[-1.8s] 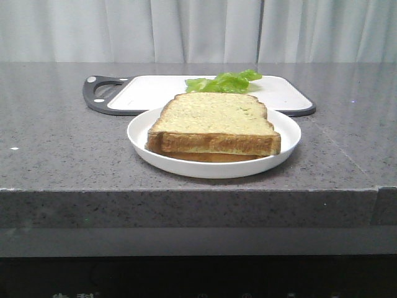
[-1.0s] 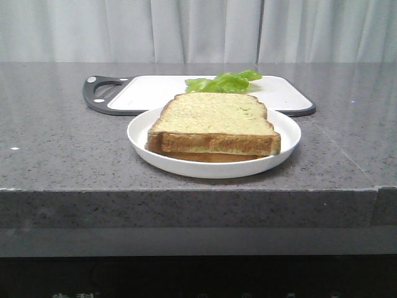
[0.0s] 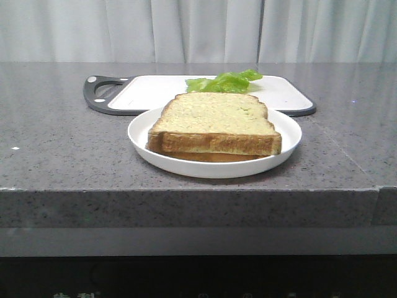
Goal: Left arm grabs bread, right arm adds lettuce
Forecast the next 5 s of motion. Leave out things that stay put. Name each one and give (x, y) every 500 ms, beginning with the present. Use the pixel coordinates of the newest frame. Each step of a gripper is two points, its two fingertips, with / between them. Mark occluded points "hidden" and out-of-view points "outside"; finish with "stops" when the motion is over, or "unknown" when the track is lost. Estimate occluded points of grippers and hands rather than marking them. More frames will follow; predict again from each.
pale bread slice: (214, 124) (214, 124) (214, 124) (214, 124) (214, 124) (221, 122) (183, 93) (136, 64) (40, 54) (19, 49) (19, 50)
left gripper: outside outside outside (158, 66)/(115, 79) (187, 110)/(152, 118) (193, 114)/(167, 120) (162, 73)/(139, 79) (122, 32)/(101, 38) outside outside outside

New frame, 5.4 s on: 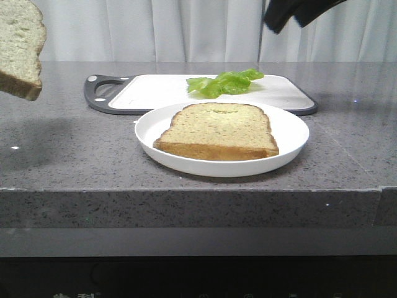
green lettuce leaf: (224, 84) (224, 84) (224, 84) (225, 84) (225, 60) (233, 8) (242, 39) (230, 81) (224, 103) (226, 111) (228, 116)
right gripper: (273, 30)/(301, 25) (228, 69)/(251, 65) (241, 80)/(262, 72) (246, 87)/(254, 84) (249, 62)/(256, 61) outside (282, 55)/(293, 53) (267, 88)/(278, 85) (264, 87)/(278, 83) (274, 55)/(291, 50) (279, 36)/(300, 30)

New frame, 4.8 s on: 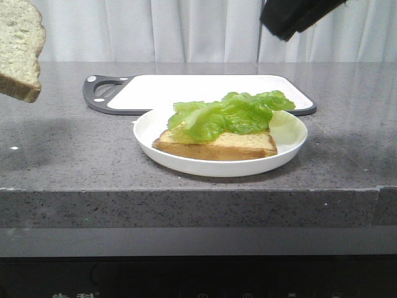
pale bread slice: (19, 50) (19, 50) (30, 45) (125, 67) (219, 90) (235, 96) stops
left gripper: outside outside outside outside (207, 76)/(185, 81) (202, 84)/(173, 94) (171, 41)/(125, 70) outside outside outside outside

